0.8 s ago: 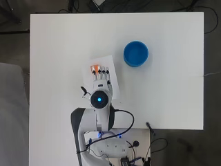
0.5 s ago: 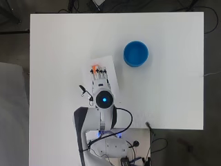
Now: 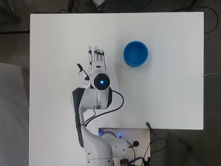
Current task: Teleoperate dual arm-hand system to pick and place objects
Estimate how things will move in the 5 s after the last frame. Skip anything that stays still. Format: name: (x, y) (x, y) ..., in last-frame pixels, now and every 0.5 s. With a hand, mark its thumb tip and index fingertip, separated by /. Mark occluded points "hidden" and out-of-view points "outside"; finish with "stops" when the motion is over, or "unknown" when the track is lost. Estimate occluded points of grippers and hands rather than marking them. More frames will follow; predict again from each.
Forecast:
orange cube: hidden (95, 70) (95, 72) (95, 71) (100, 58) (113, 53) (126, 48) (136, 45) (135, 49) (133, 52) (133, 55)
five-fingered robot hand: (78, 64)/(89, 46) (83, 76)/(94, 59) (85, 75)/(92, 64) (87, 71)/(91, 64) (92, 57)/(96, 47) (107, 53)/(111, 44) (121, 48)/(126, 41) (129, 47)/(134, 39) (107, 58)/(114, 46) (85, 70)/(95, 53) (71, 76)/(83, 57)

